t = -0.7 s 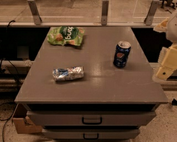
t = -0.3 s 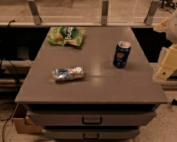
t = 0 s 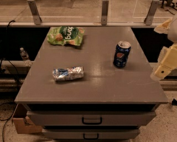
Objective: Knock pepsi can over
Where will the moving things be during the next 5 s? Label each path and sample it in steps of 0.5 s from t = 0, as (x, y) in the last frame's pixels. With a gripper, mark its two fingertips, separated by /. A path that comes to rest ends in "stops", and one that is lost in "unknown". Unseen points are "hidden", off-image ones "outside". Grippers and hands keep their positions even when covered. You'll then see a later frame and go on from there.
robot gripper with yellow fingers: (153, 78)/(155, 30) (150, 74)/(159, 36) (145, 70)/(160, 39) (141, 69)/(157, 40) (136, 68)/(153, 40) (132, 67)/(149, 40) (127, 66)/(143, 40) (123, 64)/(138, 41) (120, 63)/(133, 42) (119, 58)/(127, 46) (118, 57)/(126, 46)

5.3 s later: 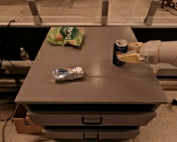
blue Pepsi can: (120, 53) (122, 52) (126, 50) (128, 49) (127, 52) (124, 55) (121, 58) (121, 59) (121, 59) (122, 59) (124, 60)
robot gripper with yellow fingers: (117, 57)/(125, 45) (119, 56)/(126, 45) (124, 54)/(129, 43) (127, 55)/(129, 42) (128, 59)/(126, 43) (126, 62)/(120, 47) (124, 65)/(116, 51) (124, 65)/(114, 51) (124, 65)/(114, 51) (127, 68)/(114, 51) (134, 73)/(112, 49)

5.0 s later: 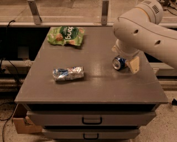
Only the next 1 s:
robot gripper with yellow fingers: (134, 73)/(112, 49) (138, 74)/(111, 42) (141, 72)/(116, 38)

